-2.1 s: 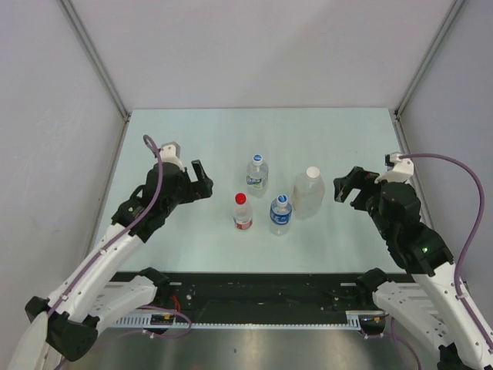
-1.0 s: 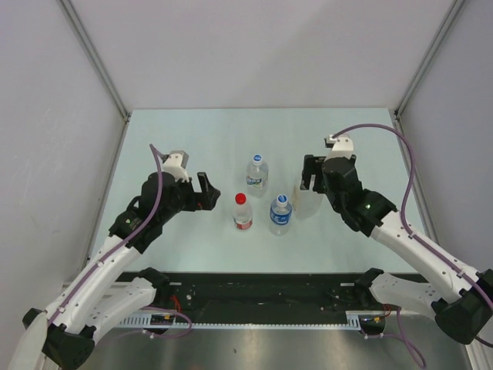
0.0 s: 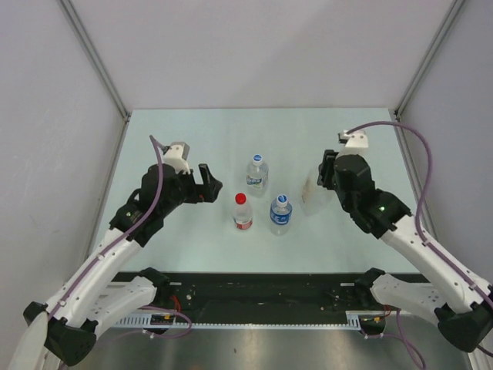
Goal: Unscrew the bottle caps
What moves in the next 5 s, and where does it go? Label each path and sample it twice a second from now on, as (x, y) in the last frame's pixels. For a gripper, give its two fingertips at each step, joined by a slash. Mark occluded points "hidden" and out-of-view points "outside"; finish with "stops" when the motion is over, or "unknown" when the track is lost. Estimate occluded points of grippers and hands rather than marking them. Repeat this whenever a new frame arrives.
large clear bottle with yellow label: (317, 188) (331, 151) (296, 151) (279, 155) (273, 159) (271, 163) (272, 166) (268, 182) (275, 163) stops
white bottle cap: hidden (371, 126) hidden hidden hidden hidden (307, 146) (296, 147) (297, 126) stops
robot's left gripper: (195, 183)/(221, 184) (213, 127)/(238, 137) (239, 129)/(260, 156) (254, 140)/(276, 170) (264, 145)/(283, 176) (271, 154)/(282, 177) (270, 160)/(281, 186) (268, 167)/(278, 191) (267, 155)/(288, 173) stops
robot's right gripper: (322, 166)/(336, 167) (358, 126)/(372, 129) (324, 119)/(332, 123) (315, 125)/(323, 130) (300, 134)/(308, 138) (298, 137)/(307, 141) (312, 135)/(333, 137) (331, 147)/(345, 140) (314, 135)/(326, 137) (297, 132)/(311, 134) (296, 127)/(309, 129)

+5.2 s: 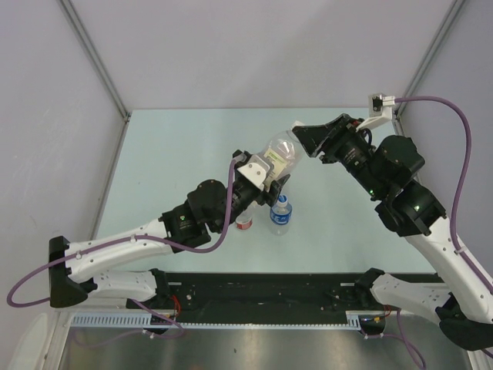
large clear bottle with yellow label: (274, 163) (274, 164) (273, 178) (273, 200) (271, 216) (269, 228) (276, 204) (279, 182) (281, 173) stops
white bottle cap: (299, 128) (299, 129) (301, 142) (301, 166) (301, 187) (302, 206) (304, 174) (304, 150) (304, 142) stops
robot's left gripper: (266, 155)/(288, 174) (266, 156)/(289, 175) (271, 167)/(288, 191) (281, 188)/(282, 216) (284, 214)/(272, 241) (284, 221)/(269, 247) (283, 193)/(280, 221) (273, 169)/(289, 193) (271, 167)/(293, 187) stops
robot's right gripper: (295, 127)/(308, 129) (298, 127)/(307, 128) (298, 143)/(306, 139) (294, 169)/(298, 157) (298, 203)/(296, 185) (299, 214)/(296, 195) (296, 209)/(298, 172) (315, 159)/(331, 141) (305, 138)/(322, 136) (299, 138)/(314, 138) (303, 139)/(309, 138)

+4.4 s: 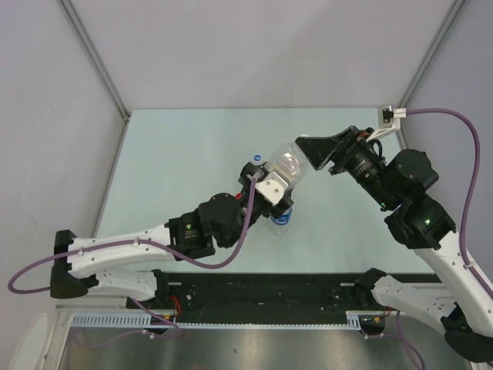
large clear bottle with yellow label: (281, 173) (283, 174) (282, 185) (277, 218) (276, 238) (274, 242) (276, 226) (277, 209) (272, 191) (273, 183) (276, 183)
white bottle cap: (303, 142) (305, 143) (307, 155) (312, 191) (317, 218) (319, 228) (316, 203) (312, 179) (299, 152) (298, 146) (304, 149)
robot's left gripper: (269, 165)/(292, 185) (270, 166)/(293, 186) (273, 171)/(293, 194) (285, 205)/(284, 237) (292, 230)/(274, 256) (290, 238)/(269, 260) (292, 225)/(275, 250) (293, 204)/(284, 232) (274, 172)/(279, 201) (273, 170)/(285, 196) (276, 171)/(290, 196)
robot's right gripper: (298, 138)/(315, 138) (302, 139)/(309, 138) (301, 147)/(308, 144) (303, 193)/(304, 178) (311, 225)/(306, 206) (314, 236)/(307, 216) (314, 234)/(303, 198) (313, 221)/(308, 179) (314, 187)/(324, 157) (318, 146)/(332, 137) (306, 145)/(320, 139)

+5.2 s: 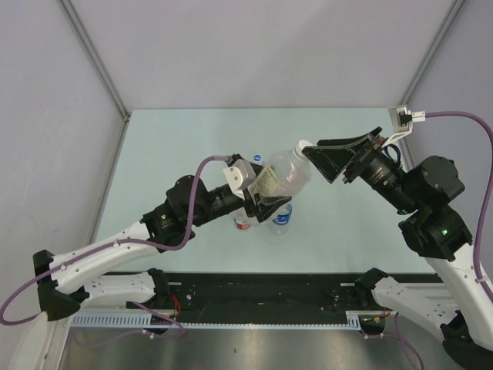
large clear bottle with yellow label: (277, 183) (277, 183) (277, 184) (278, 185) (278, 186) (276, 206) (272, 220) (251, 202) (236, 192) stops
white bottle cap: (305, 149) (305, 149) (306, 149) (306, 150) (307, 151) (318, 172) (337, 173) hidden hidden hidden hidden
robot's left gripper: (276, 171)/(290, 196) (277, 172)/(291, 197) (277, 172)/(291, 197) (278, 173)/(292, 197) (278, 175)/(292, 200) (291, 201)/(289, 230) (283, 209)/(276, 239) (254, 182)/(260, 211) (236, 175)/(246, 204) (233, 177)/(245, 204) (234, 180)/(246, 207)
robot's right gripper: (303, 146)/(317, 140) (297, 149)/(310, 144) (302, 148)/(316, 142) (300, 148)/(311, 143) (302, 150)/(309, 146) (311, 182)/(314, 168) (328, 175)/(333, 160) (347, 141)/(360, 142) (352, 163)/(361, 168) (345, 178)/(354, 183) (340, 175)/(349, 180)

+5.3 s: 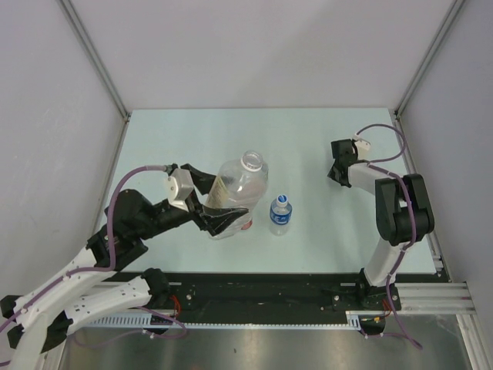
large clear bottle with yellow label: (237, 194) (230, 195) (236, 195) (257, 198) (272, 205) (273, 204) (273, 204) (284, 163) (323, 124) (341, 126) (341, 139)
robot's left gripper: (235, 181)/(247, 207) (231, 181)/(243, 208) (235, 182)/(247, 208) (258, 187)/(268, 211) (275, 192)/(280, 218) (277, 192)/(282, 217) (276, 193)/(282, 218) (261, 171)/(271, 207) (187, 160)/(208, 197) (198, 172)/(222, 198) (201, 175)/(227, 198)
robot's right gripper: (337, 176)/(346, 180) (333, 179)/(342, 183) (335, 157)/(351, 167) (319, 137)/(333, 132) (304, 169)/(314, 157) (292, 182)/(302, 168) (294, 178)/(299, 171) (304, 156)/(311, 150) (347, 66)/(363, 70) (367, 94)/(379, 99) (353, 111)/(364, 114)

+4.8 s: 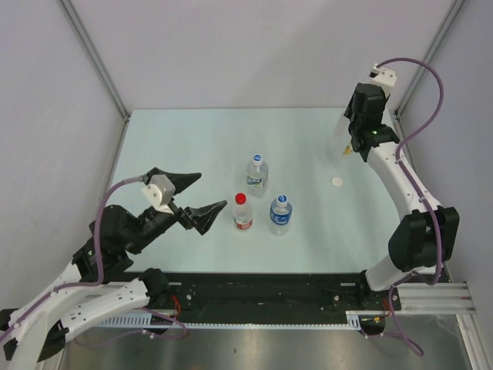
large clear bottle with yellow label: (344, 135) (342, 141) (344, 144) (346, 147) stops
small bottle with blue label: (280, 215) (280, 215) (280, 215) (280, 215) (280, 215) (280, 215) (280, 215) (280, 215) (278, 215) (281, 196) (276, 196)
robot's left gripper: (203, 174)/(227, 199) (201, 176)/(227, 196) (205, 177)/(231, 197) (206, 177)/(231, 197) (206, 178)/(231, 198) (207, 179)/(233, 195) (212, 182)/(238, 197) (212, 185)/(237, 199) (213, 187)/(238, 200) (223, 183)/(245, 202) (254, 177)/(264, 208)
robot's right gripper: (358, 104)/(370, 109) (352, 113)/(363, 117) (353, 118)/(363, 122) (347, 118)/(364, 124) (345, 111)/(366, 118) (278, 148)/(300, 144) (268, 195)/(288, 187) (269, 199)/(287, 192) (275, 200)/(284, 197) (292, 183)/(300, 181) (296, 175)/(301, 173)

